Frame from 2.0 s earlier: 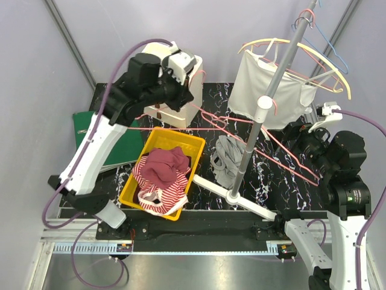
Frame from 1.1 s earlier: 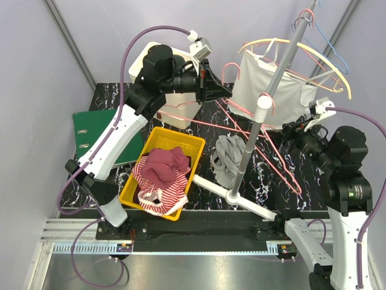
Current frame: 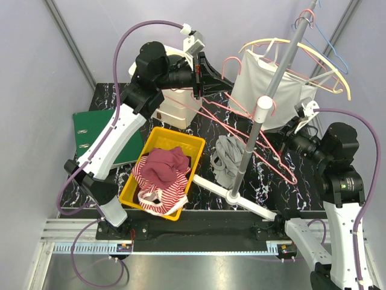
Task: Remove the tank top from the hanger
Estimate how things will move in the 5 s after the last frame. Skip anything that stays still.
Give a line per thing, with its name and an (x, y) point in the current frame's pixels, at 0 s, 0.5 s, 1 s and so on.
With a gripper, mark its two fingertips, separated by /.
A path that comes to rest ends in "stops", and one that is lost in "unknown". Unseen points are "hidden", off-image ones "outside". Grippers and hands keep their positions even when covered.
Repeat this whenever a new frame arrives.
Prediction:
pink wire hanger: (217, 111) (246, 118) (250, 92) (258, 82) (262, 95) (263, 110) (265, 124) (267, 129) (267, 131) stops
pink wire hanger: (255, 135) (264, 139) (257, 141) (263, 142) (260, 136) (260, 142) (262, 144) (262, 143) (261, 142) stops
gray tank top: (230, 160) (230, 160) (230, 160) (230, 160) (230, 160) (230, 160) (230, 160) (230, 160) (230, 160) (228, 161) (212, 168)
robot's left gripper: (233, 86)/(233, 86) (231, 84)/(236, 94) (210, 80)/(221, 98) (178, 115)/(192, 132) (180, 145)/(192, 157) (185, 156)/(195, 168) (196, 165)/(207, 177) (204, 157)/(222, 163) (215, 155)/(233, 159) (223, 160)/(223, 160) (210, 161)/(210, 161)
robot's right gripper: (260, 132)/(260, 132) (264, 131)/(264, 131) (271, 124)/(271, 124) (281, 117)/(281, 117) (286, 137)/(286, 137) (288, 159)/(288, 159) (284, 172)/(294, 169) (299, 171)/(326, 174) (306, 172)/(334, 177) (318, 174)/(347, 181) (317, 166)/(347, 175)

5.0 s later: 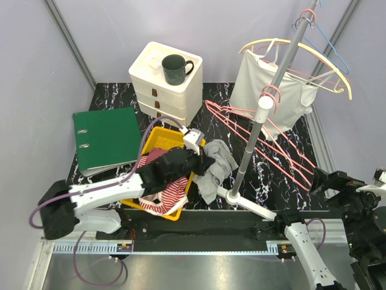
pink wire hanger: (266, 132) (267, 130) (267, 128) (270, 129) (274, 131) (270, 128) (264, 125) (266, 130) (263, 130) (266, 132) (266, 134)
pink wire hanger: (261, 139) (261, 139) (260, 138) (261, 144) (262, 150) (263, 147) (265, 141) (259, 144) (250, 178) (253, 171) (253, 170)
gray tank top: (215, 169) (185, 165) (160, 164) stops
gray and white clothes rack: (261, 118) (261, 118) (261, 118) (261, 120) (261, 123) (260, 124) (258, 125) (263, 127) stops
robot's left gripper: (213, 159)/(213, 159) (176, 148)/(176, 148) (151, 167)/(152, 167) (141, 168)/(154, 167) (140, 167)/(155, 167) (141, 167)/(156, 168) (141, 167)/(156, 168) (152, 169)/(165, 175) (174, 150)/(179, 170) (191, 153)/(198, 164) (207, 177)/(214, 181)
robot's right gripper: (317, 167)/(347, 176) (315, 164)/(344, 173) (316, 159)/(345, 169) (307, 154)/(332, 169) (312, 159)/(335, 173) (317, 161)/(341, 175) (322, 137)/(345, 151) (316, 148)/(342, 159) (320, 167)/(344, 181) (327, 177)/(352, 191) (323, 180)/(347, 190)

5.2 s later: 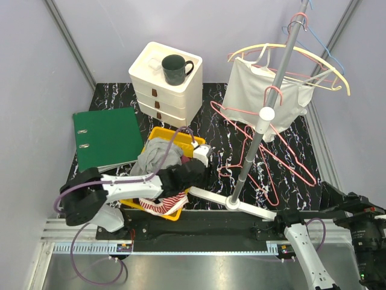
pink wire hanger: (265, 134) (265, 133) (265, 131) (266, 129) (266, 131) (266, 130) (266, 130) (266, 130) (266, 130) (265, 129) (262, 127)
robot's left gripper: (209, 175)/(216, 177) (221, 168)/(229, 169) (218, 169)/(225, 169) (220, 168)/(220, 168) (217, 160)/(217, 160) (215, 171)/(217, 171) (217, 171)/(221, 172) (219, 174)/(222, 176) (221, 176)/(222, 177) stops
robot's right gripper: (325, 181)/(350, 191) (324, 182)/(353, 190) (325, 182)/(353, 190) (325, 182)/(353, 190) (329, 187)/(355, 196) (320, 203)/(332, 209) (273, 184)/(283, 198) (252, 170)/(259, 181) (244, 159)/(253, 167) (261, 151)/(267, 155) (258, 152)/(264, 156)

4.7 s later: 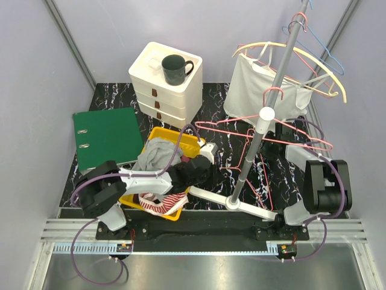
pink wire hanger: (265, 129) (262, 126) (263, 124) (262, 129) (261, 137) (252, 140) (245, 140) (269, 144) (265, 129) (267, 126) (266, 125)
pink wire hanger: (250, 173) (248, 170) (245, 164) (243, 162) (243, 162) (243, 161) (242, 161) (243, 162) stops
robot's left gripper: (222, 177)/(224, 178) (224, 176)/(225, 177) (222, 175)/(224, 175) (221, 174)/(222, 175) (220, 175)/(222, 175) (219, 176)/(221, 176) (218, 175)/(220, 176) (218, 176)/(220, 176) (219, 174)/(225, 175) (214, 167)/(223, 167) (210, 157)/(218, 152)
robot's right gripper: (257, 152)/(264, 156) (258, 151)/(262, 153) (259, 146)/(259, 146) (271, 148)/(271, 148) (235, 168)/(245, 170) (232, 168)/(236, 169) (235, 165)/(235, 165) (244, 170)/(244, 170) (237, 164)/(243, 166) (238, 161)/(246, 164) (243, 160)/(251, 164)

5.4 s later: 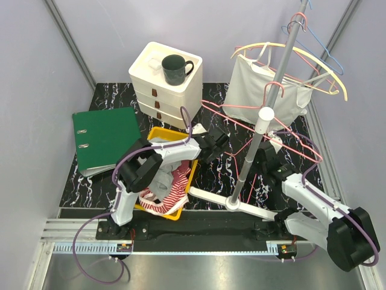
pink wire hanger: (246, 163) (248, 162) (249, 161) (246, 160) (245, 159) (246, 159) (247, 159) (247, 159) (247, 159) (253, 157) (258, 155)
robot's left gripper: (212, 157)/(219, 152) (213, 157)/(217, 152) (214, 154)/(215, 153) (213, 152)/(213, 152) (209, 154)/(209, 154) (210, 153)/(210, 153) (211, 152)/(211, 152) (212, 152)/(212, 152) (212, 152)/(212, 152) (216, 158)/(223, 156) (231, 160)/(240, 160)
robot's right gripper: (245, 161)/(254, 165) (249, 160)/(258, 163) (248, 161)/(257, 165) (245, 159)/(254, 163) (244, 153)/(251, 159) (266, 138)/(274, 148) (260, 141)/(265, 147) (260, 142)/(263, 146) (262, 144)/(262, 144) (270, 145)/(270, 145) (280, 150)/(280, 150)

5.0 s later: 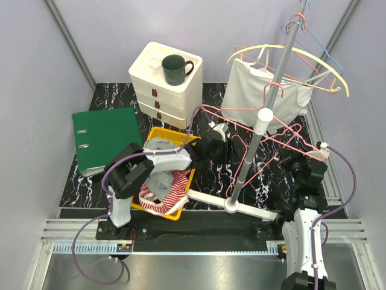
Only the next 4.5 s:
pink wire hanger: (267, 126) (266, 127) (265, 127) (255, 128) (252, 135) (266, 156) (260, 152) (264, 153) (270, 153) (277, 150)
pink wire hanger: (259, 155) (259, 157) (259, 157) (256, 147) (257, 146) (255, 149) (252, 150) (256, 154) (266, 154) (282, 148)
robot's left gripper: (231, 160)/(240, 160) (237, 164)/(245, 166) (244, 167)/(244, 167) (238, 152)/(238, 152) (238, 148)/(238, 148) (238, 148)/(238, 148) (241, 149)/(241, 149) (244, 151)/(244, 151) (236, 157)/(244, 164) (216, 166)/(227, 174)
robot's right gripper: (280, 150)/(280, 150) (278, 155)/(278, 155) (278, 156)/(280, 158) (284, 154)/(291, 170) (288, 139)/(294, 155) (280, 131)/(286, 147) (277, 130)/(279, 144) (279, 133)/(279, 143) (286, 141)/(286, 141) (303, 132)/(303, 132)

